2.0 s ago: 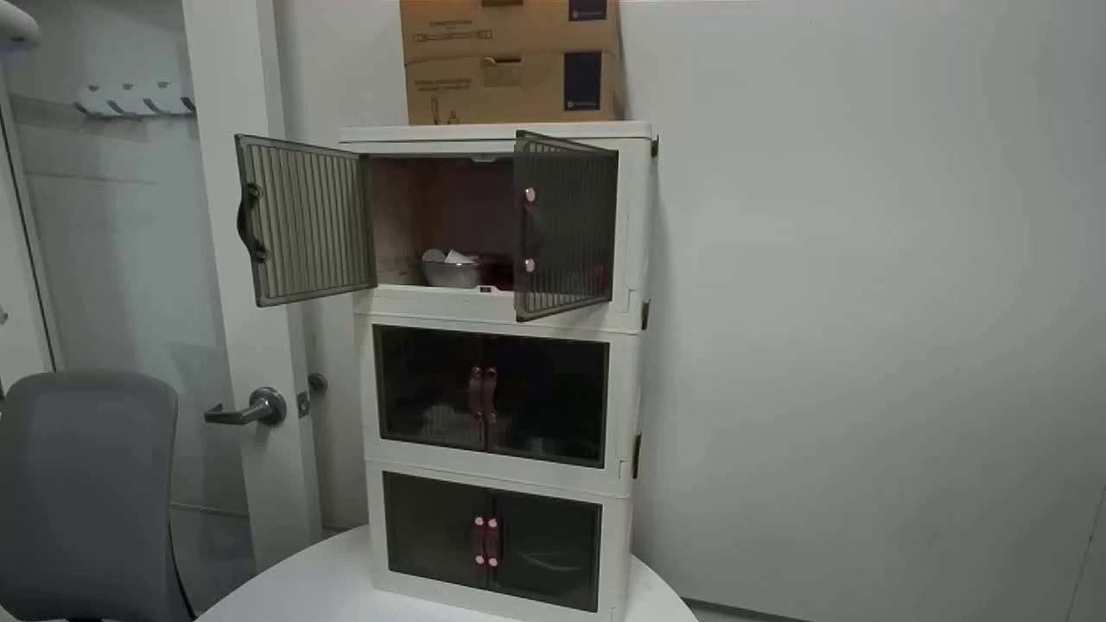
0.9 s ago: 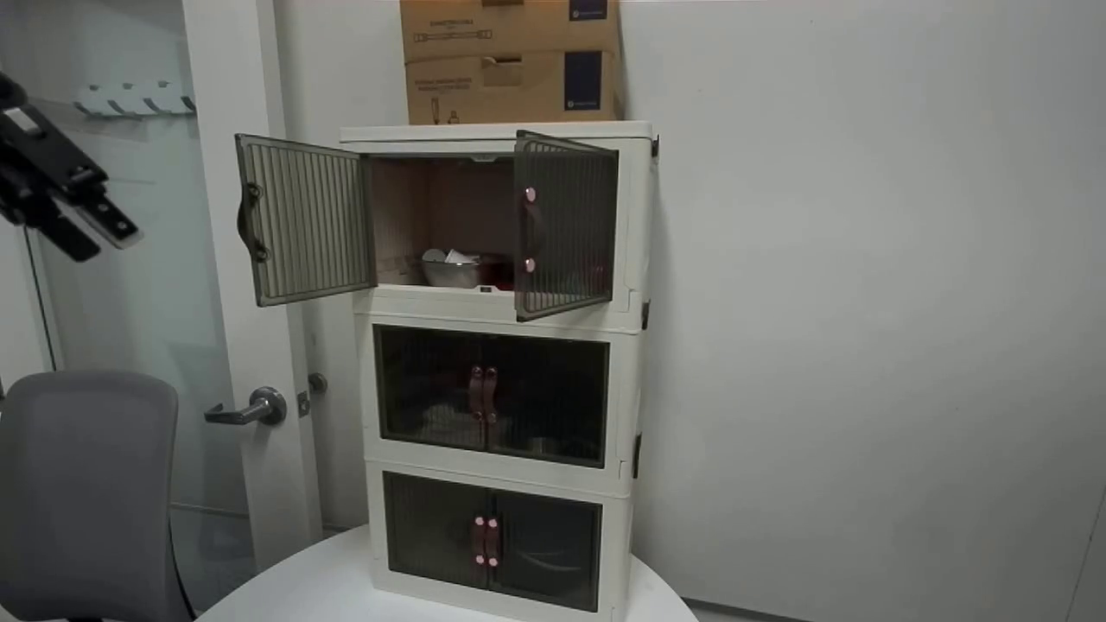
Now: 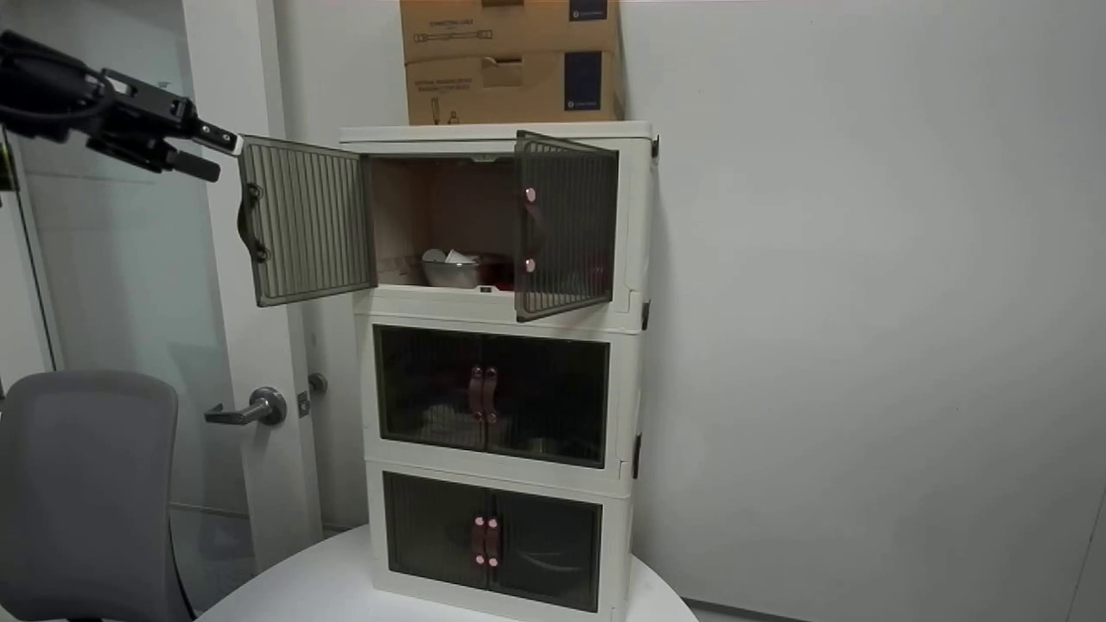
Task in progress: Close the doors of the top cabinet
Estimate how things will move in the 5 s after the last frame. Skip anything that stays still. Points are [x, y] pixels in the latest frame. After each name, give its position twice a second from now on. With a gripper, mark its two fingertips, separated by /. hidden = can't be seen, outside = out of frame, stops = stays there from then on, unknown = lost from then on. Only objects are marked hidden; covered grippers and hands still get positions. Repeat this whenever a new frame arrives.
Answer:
smoky translucent cabinet door, left-hinged: [311, 219] [311, 219] [318, 219] [364, 221] [394, 222] [420, 223] stops
gripper: [241, 148]/[219, 173] [255, 127]/[242, 152] [302, 154]/[287, 176] [369, 165]/[354, 186] [438, 164]/[410, 181] [494, 191]/[457, 200] [499, 200]/[458, 206] [448, 249]/[402, 245] [404, 281]/[356, 270] [394, 231]/[326, 221] [460, 61]/[364, 90]

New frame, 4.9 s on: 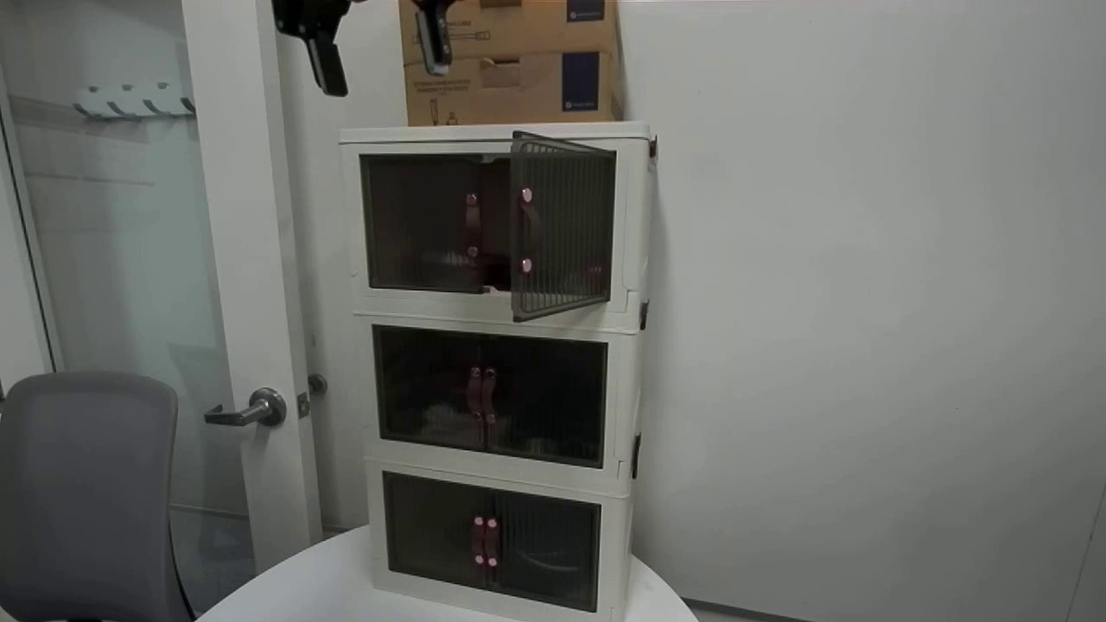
gripper: [443, 75]/[349, 98] [531, 78]/[439, 109] [556, 150]/[468, 161] [560, 178]/[481, 188] [517, 174]/[447, 186] [514, 154]/[451, 172] [520, 164]/[461, 184] [522, 175]/[465, 191] [523, 169]/[467, 184] [519, 178]/[464, 193] [519, 206]/[465, 216]

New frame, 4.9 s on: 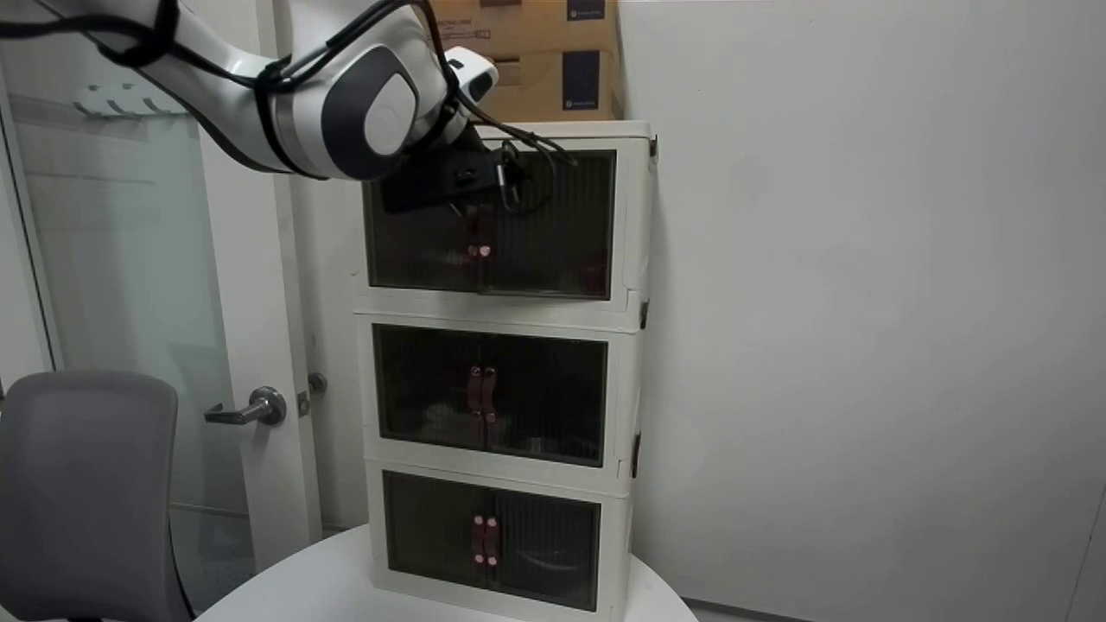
gripper: [519, 200]/[465, 211] [501, 262]/[447, 267] [485, 272]/[431, 275] [499, 253]/[447, 258] [504, 253]/[453, 258] [507, 256]/[456, 257] [502, 218]/[450, 219] [499, 214]/[447, 215] [505, 216]/[455, 216] [506, 217]/[457, 219] [489, 209]/[435, 209]

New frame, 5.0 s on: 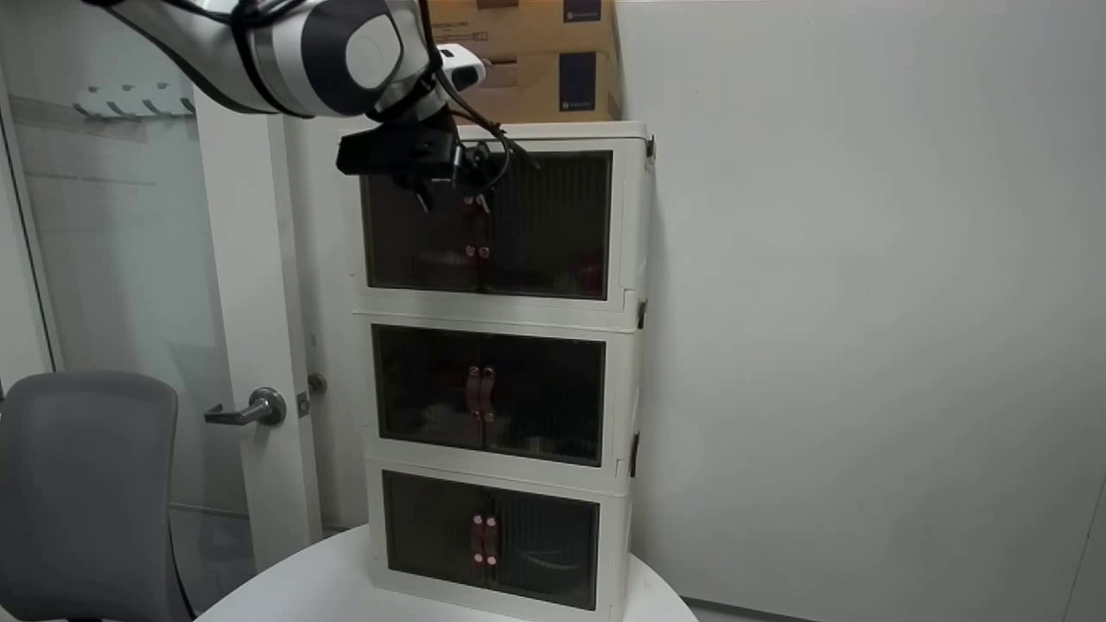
gripper: [489, 209]/[435, 209] [483, 207]/[422, 212] [419, 184]/[354, 189] [433, 189]/[371, 201] [495, 157]/[434, 177] [502, 183]/[447, 193] [508, 176]/[457, 182] [511, 191]/[459, 196] [515, 236]/[462, 241] [514, 251]/[463, 256] [516, 251]/[466, 257]

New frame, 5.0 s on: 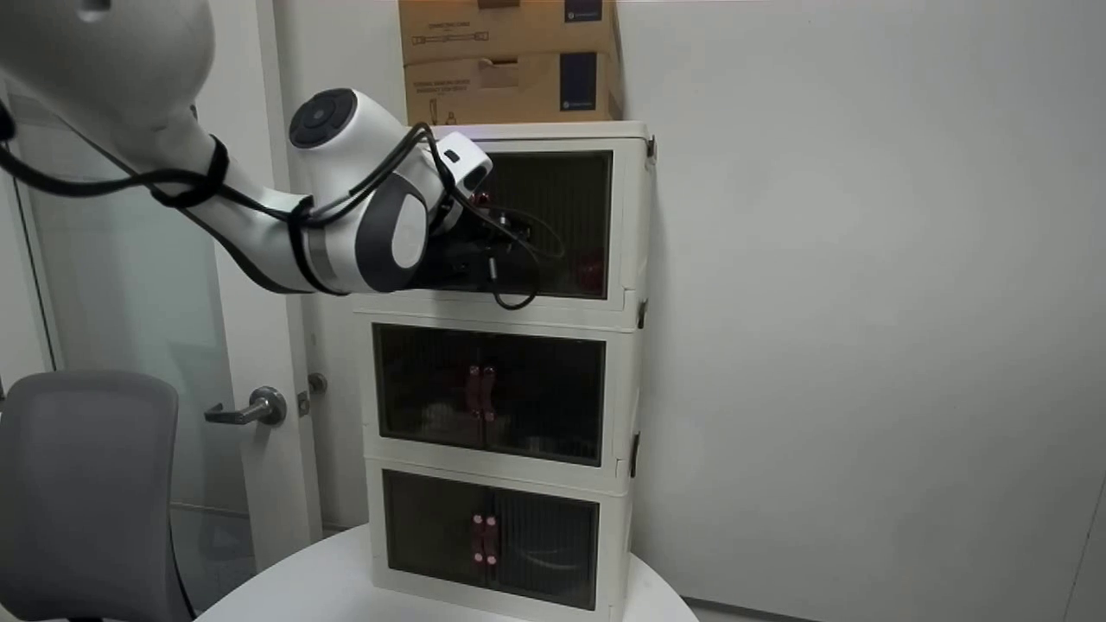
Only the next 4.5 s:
gripper: [516, 251]/[466, 257] [520, 259]/[471, 264] [517, 258]/[466, 261] [507, 236]/[455, 237] [490, 189]/[435, 190] [491, 181]/[437, 183] [477, 177]/[422, 174] [445, 190]/[385, 188] [394, 239]/[328, 236] [298, 253]/[209, 247]

